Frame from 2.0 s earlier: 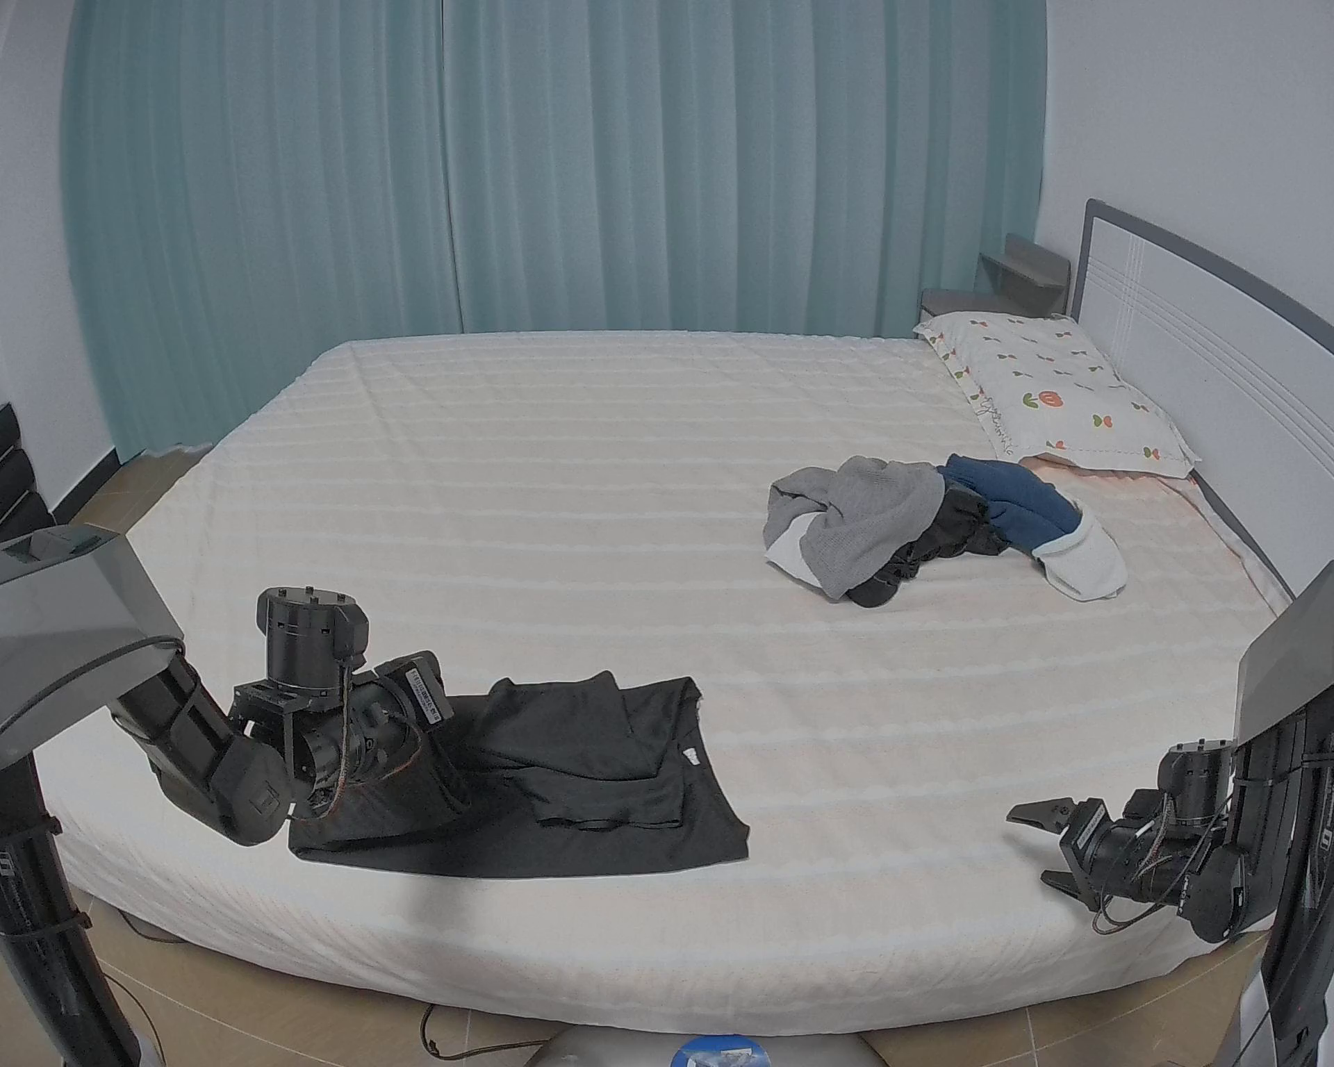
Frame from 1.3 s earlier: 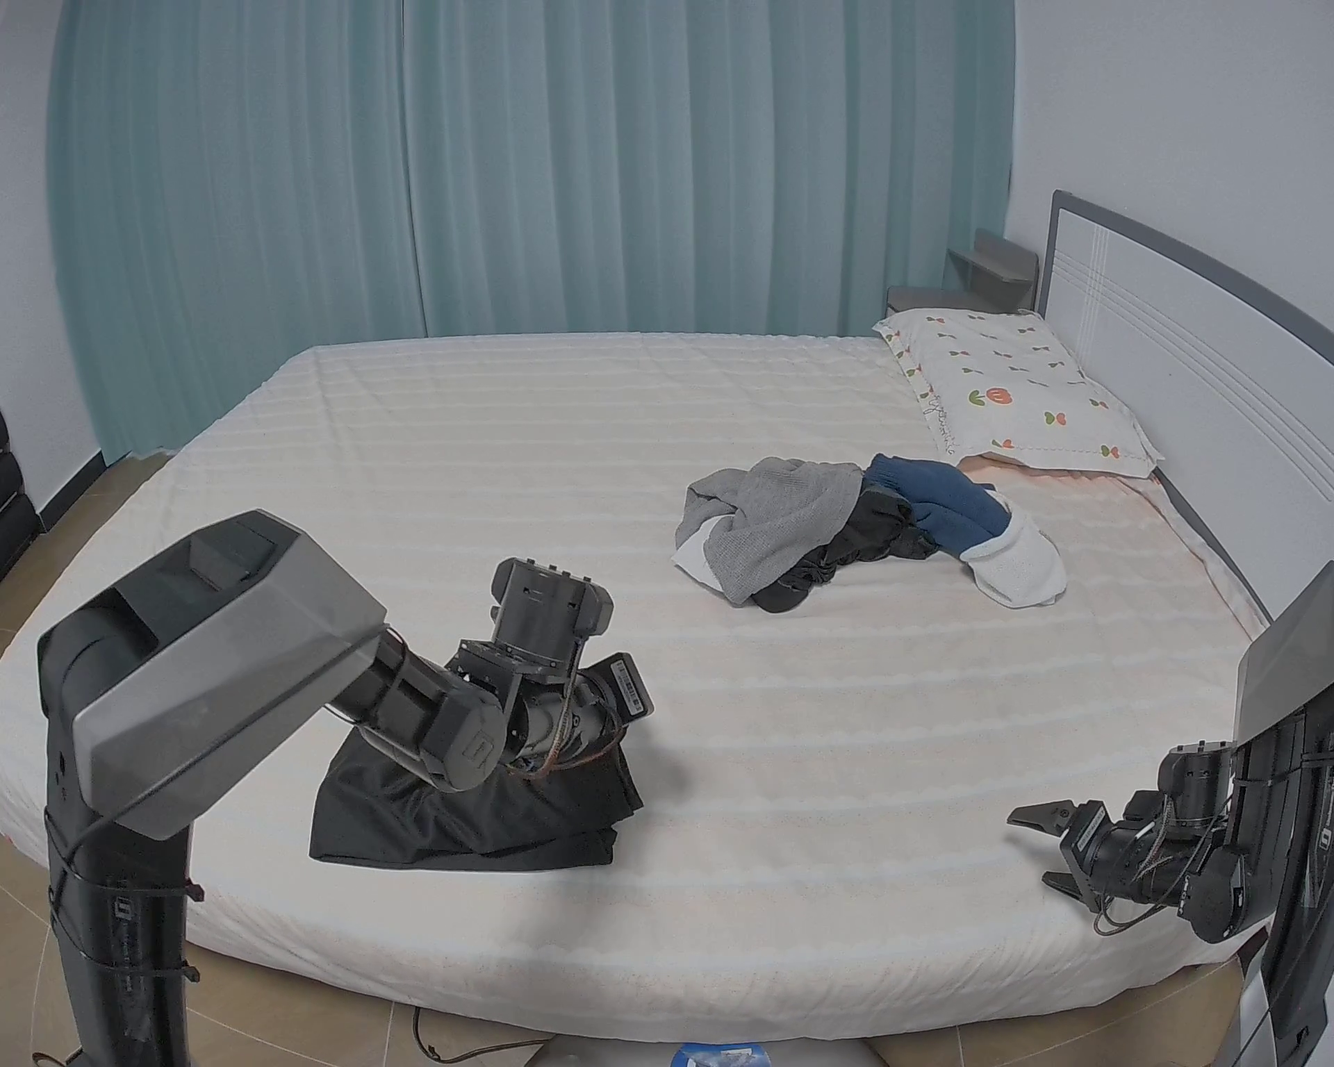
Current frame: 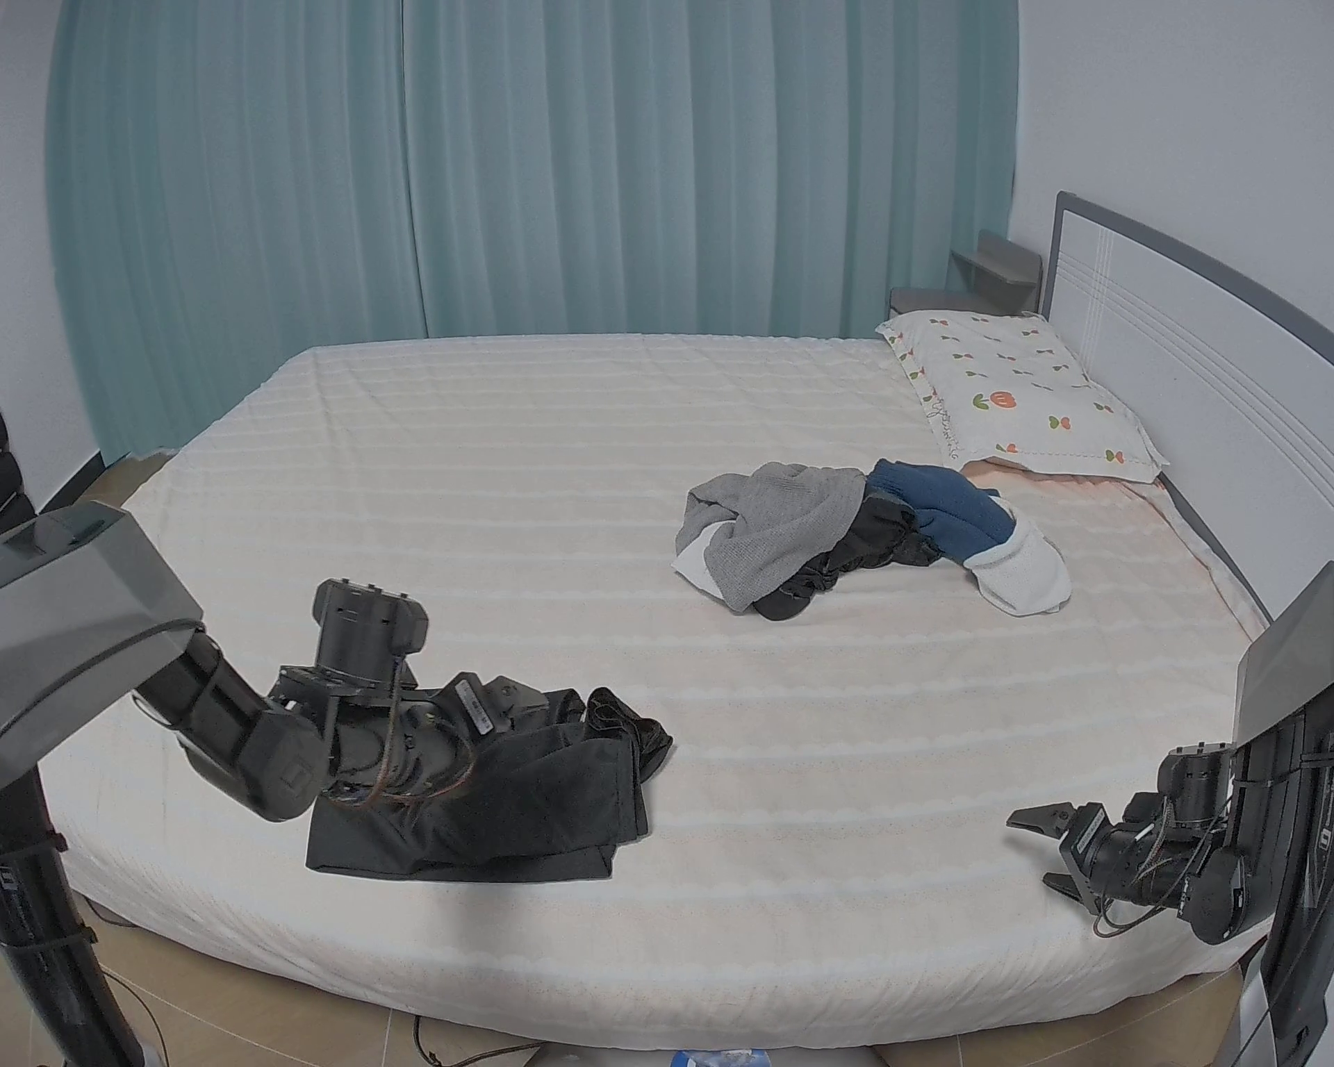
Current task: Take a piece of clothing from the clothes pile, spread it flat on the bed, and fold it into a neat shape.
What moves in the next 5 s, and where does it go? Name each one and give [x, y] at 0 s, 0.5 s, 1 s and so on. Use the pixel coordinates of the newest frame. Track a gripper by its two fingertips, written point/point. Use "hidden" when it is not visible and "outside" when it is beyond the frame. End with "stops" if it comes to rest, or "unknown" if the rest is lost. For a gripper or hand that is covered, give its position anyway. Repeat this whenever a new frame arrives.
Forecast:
black shirt: [486, 794] [534, 794] [576, 800] [618, 806] [651, 811] [645, 810] [638, 809] [633, 809] stops
robot's left gripper: [465, 766]/[540, 704] [385, 749]/[438, 677] [395, 727]/[447, 658] [481, 706]/[543, 649] [505, 730]/[575, 684] [515, 720]/[522, 716] [482, 716]/[486, 713] [469, 713]/[473, 709] stops
robot's right gripper: [1015, 811]/[1048, 870] [1014, 812]/[1048, 870] [1013, 813]/[1047, 871] [1013, 814]/[1047, 871] [1013, 814]/[1047, 871] [1013, 814]/[1047, 872] [1006, 814]/[1045, 867] [892, 794]/[950, 830] [793, 771]/[865, 789] [758, 783]/[834, 784] [801, 804]/[805, 804]

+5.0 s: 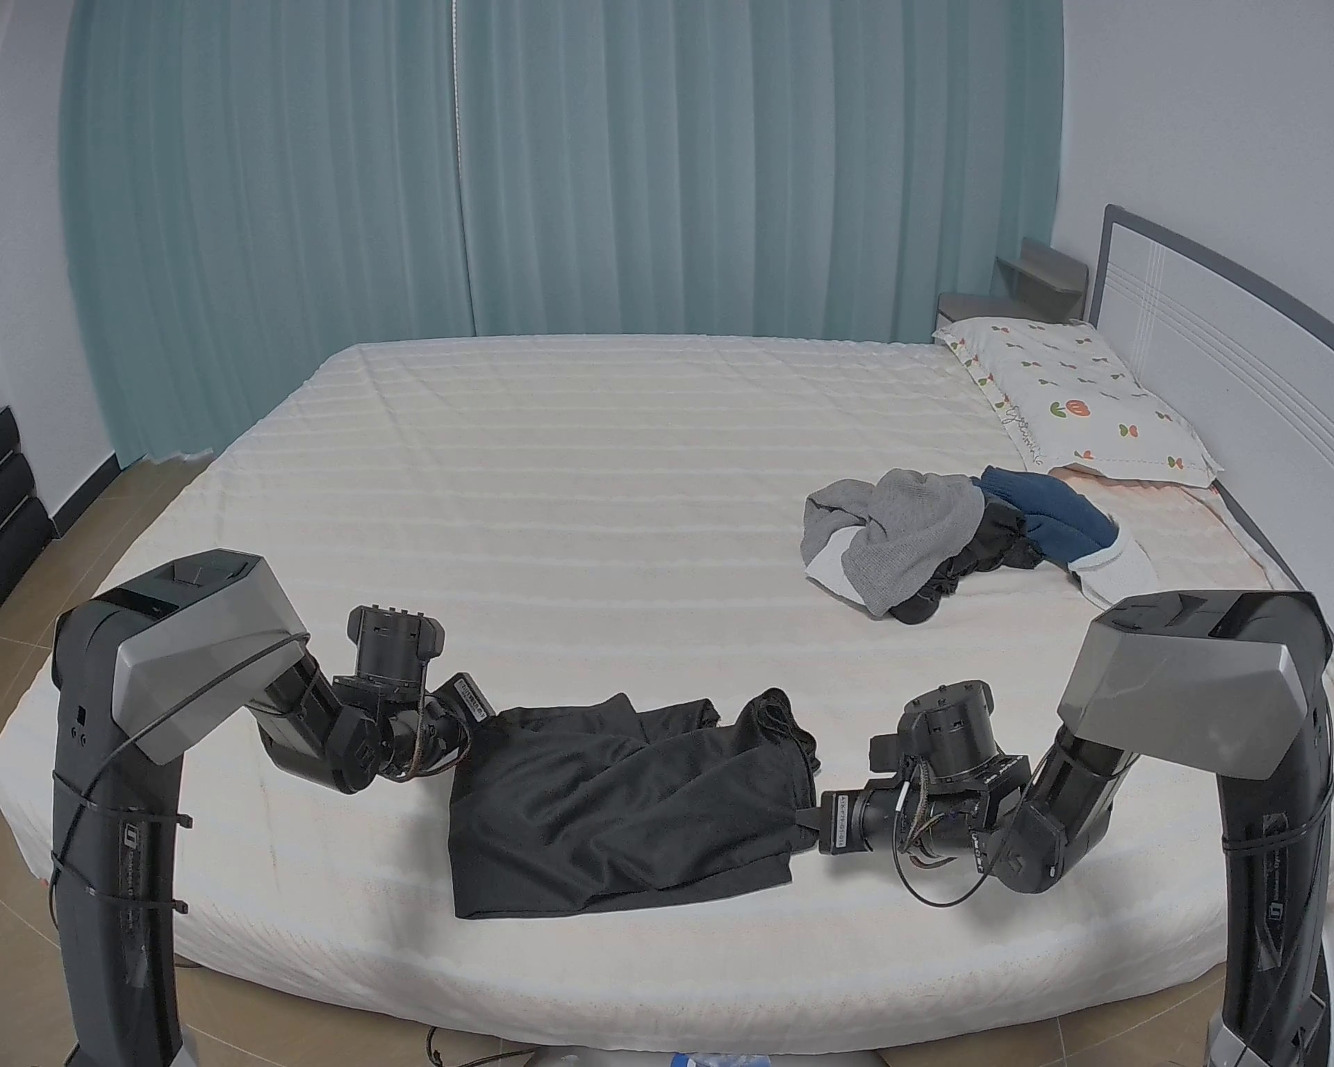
black shirt: [627, 809] [632, 809] [636, 809] [636, 809] [636, 809] [643, 800] [650, 791] stops
robot's left gripper: [469, 721]/[473, 718] [464, 722]/[468, 719] [442, 743]/[490, 707] [424, 734]/[485, 682] [424, 728]/[483, 674] [428, 727]/[488, 675] [440, 728]/[503, 676] [480, 719]/[486, 714] [448, 714]/[452, 711] [424, 708]/[428, 706] [436, 710]/[450, 699]
robot's right gripper: [801, 804]/[805, 804] [814, 839]/[818, 839] [772, 810]/[850, 805] [766, 720]/[844, 732] [782, 709]/[794, 711] [786, 642]/[790, 644] [785, 599]/[790, 600] [786, 612]/[791, 614] [786, 603]/[790, 605] [767, 603]/[771, 605] [768, 616]/[773, 618]

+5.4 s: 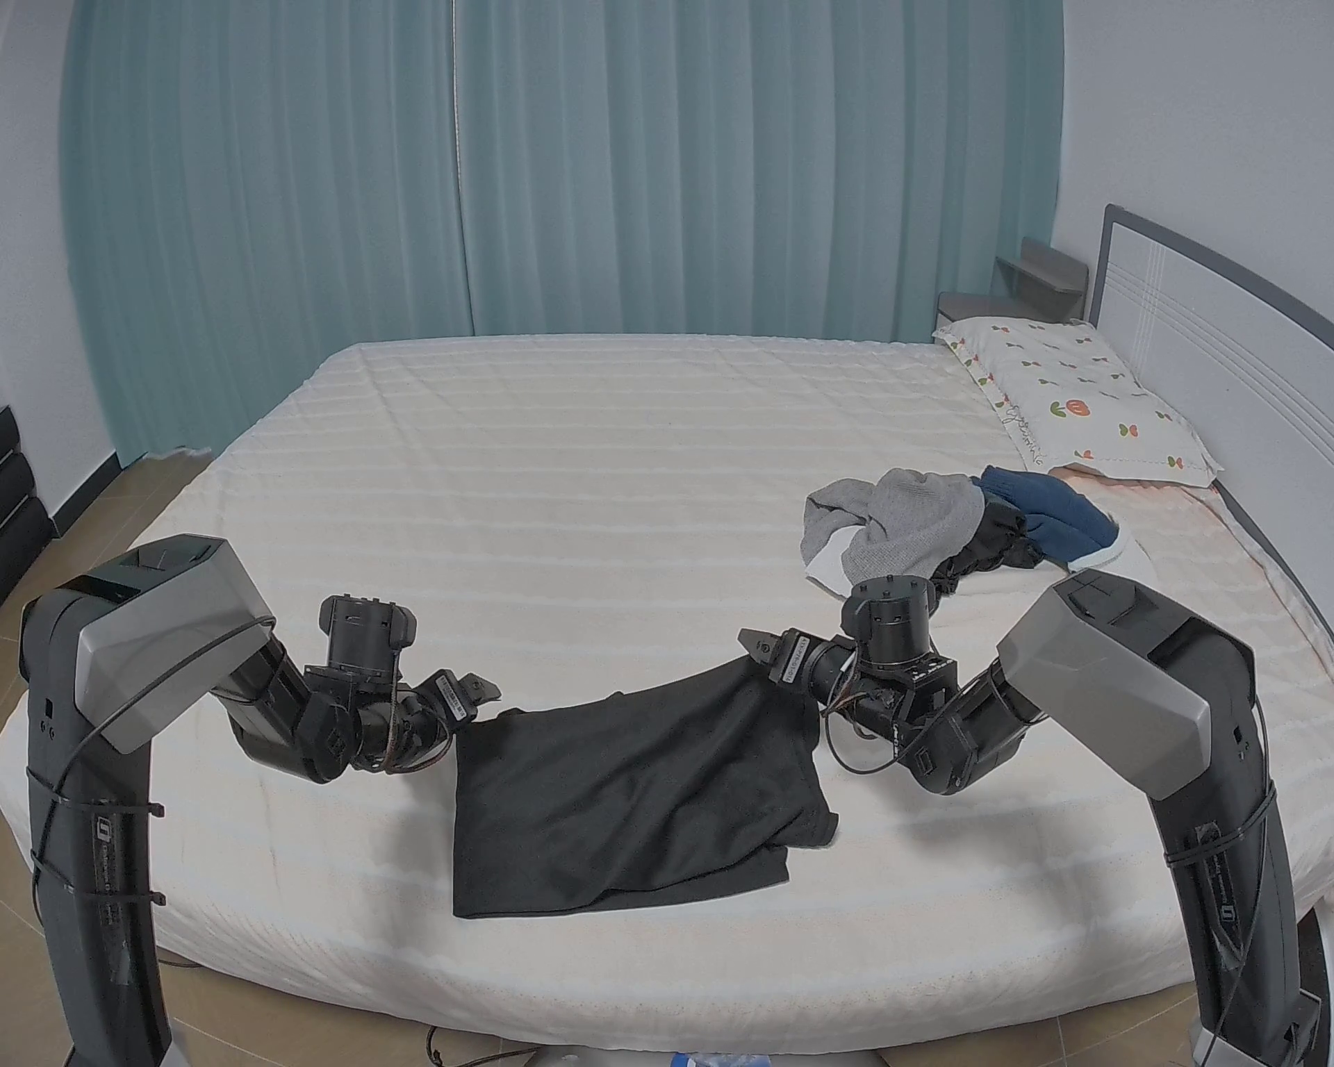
robot's left gripper: [429, 743]/[497, 696] [479, 721]/[483, 718] [464, 721]/[468, 719] [459, 721]/[462, 719] [458, 722]/[461, 719] [447, 732]/[473, 715] [428, 743]/[492, 696] stops
robot's right gripper: [750, 622]/[824, 649] [775, 641]/[848, 668] [777, 758]/[852, 770] [814, 800]/[824, 801] [837, 817]/[841, 817] [813, 818]/[858, 815] [762, 675]/[840, 698] [769, 646]/[801, 658] [811, 627]/[815, 629] [808, 637]/[822, 644] [802, 710]/[875, 730]

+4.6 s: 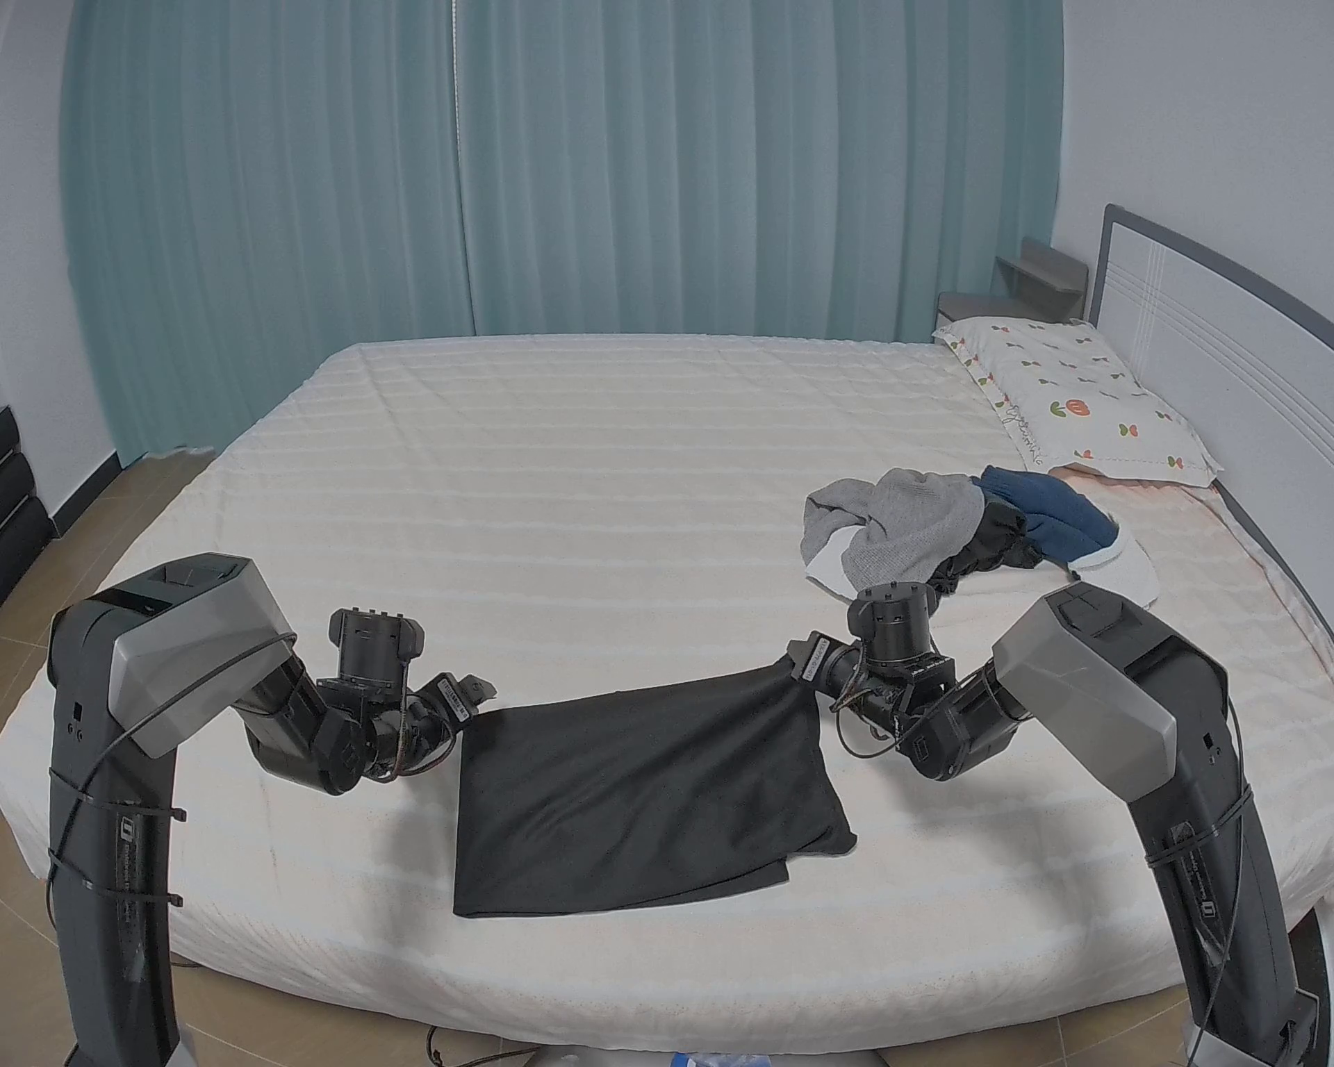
robot's left gripper: [423, 741]/[487, 693] [425, 743]/[489, 695] [425, 744]/[489, 696] [425, 745]/[489, 697] [423, 745]/[487, 696] [437, 758]/[499, 712] [445, 792]/[513, 760] [467, 800]/[538, 775] [500, 794]/[506, 791] stops
robot's right gripper: [797, 636]/[835, 653] [804, 731]/[877, 749] [810, 798]/[873, 806] [849, 817]/[853, 817] [829, 821]/[873, 823] [890, 795]/[962, 809] [1004, 748]/[1049, 791] [1044, 775]/[1072, 835] [1045, 778]/[1073, 839] [1034, 790]/[1061, 850] [1026, 803]/[1052, 863]

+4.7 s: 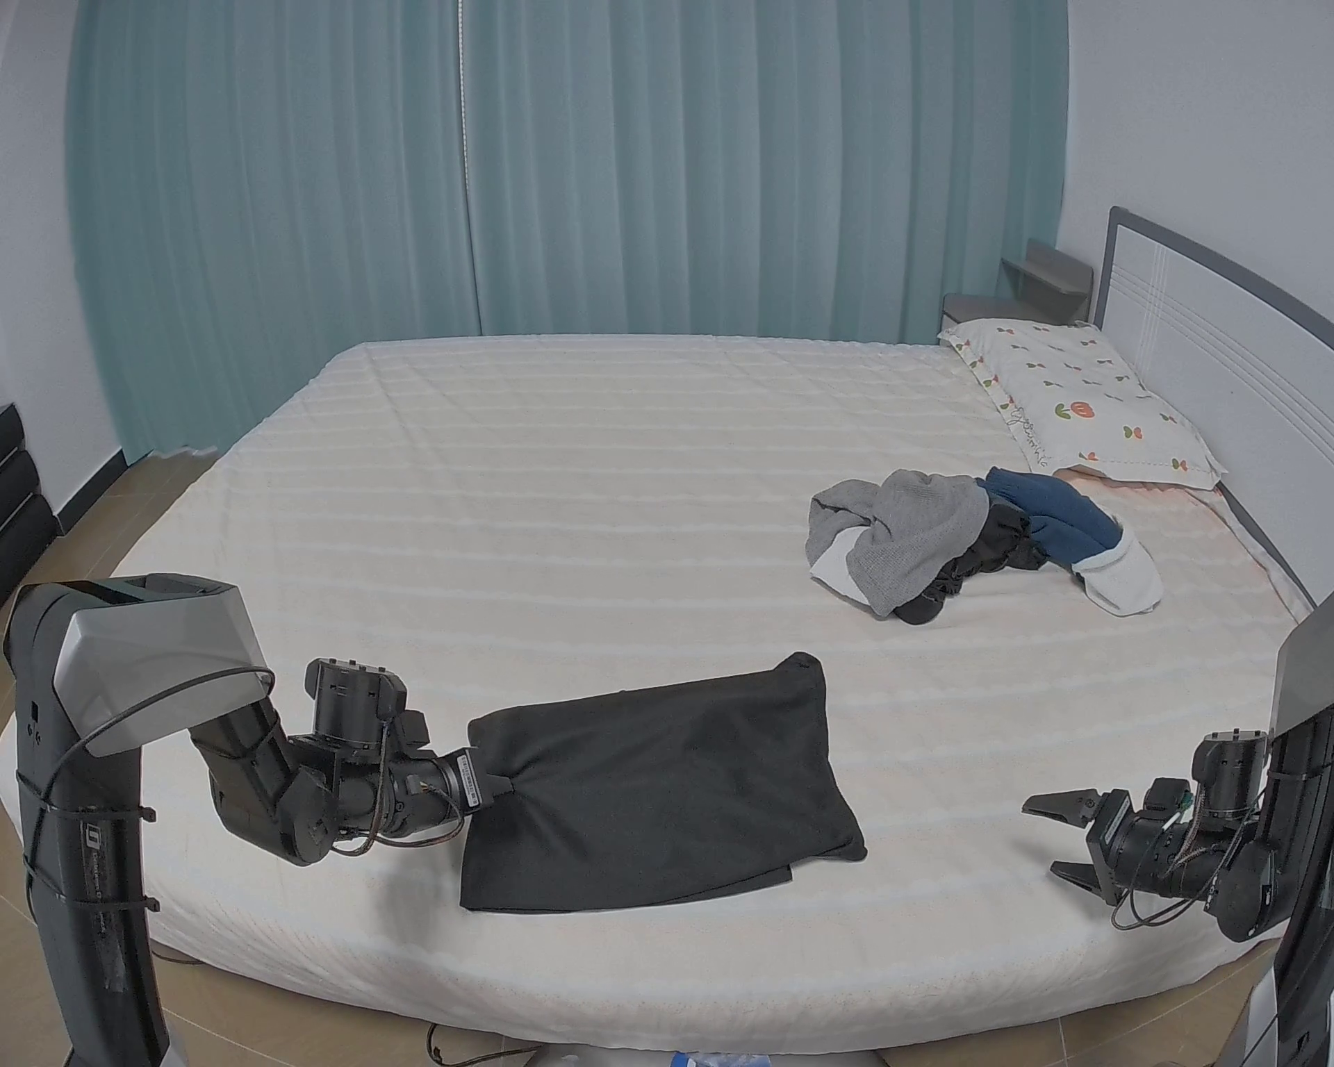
black shirt: [657, 790] [663, 797] [665, 804] [665, 812] [667, 822] stops
robot's left gripper: [502, 787]/[507, 785] [496, 784]/[501, 782] [493, 783]/[498, 781] [492, 783]/[497, 781] [493, 795]/[498, 793] [453, 798]/[524, 772] [389, 703]/[465, 673] [274, 628]/[350, 584] [139, 633]/[218, 595] [16, 771]/[91, 777] [30, 873]/[116, 903]
robot's right gripper: [1030, 797]/[1057, 857] [1024, 806]/[1051, 866] [1024, 809]/[1050, 869] [1023, 809]/[1050, 869] [1021, 812]/[1048, 871] [1022, 811]/[1049, 870] [1066, 731]/[1109, 770] [1155, 711]/[1209, 720] [1217, 849]/[1278, 807] [1251, 886]/[1326, 820] [1259, 889]/outside

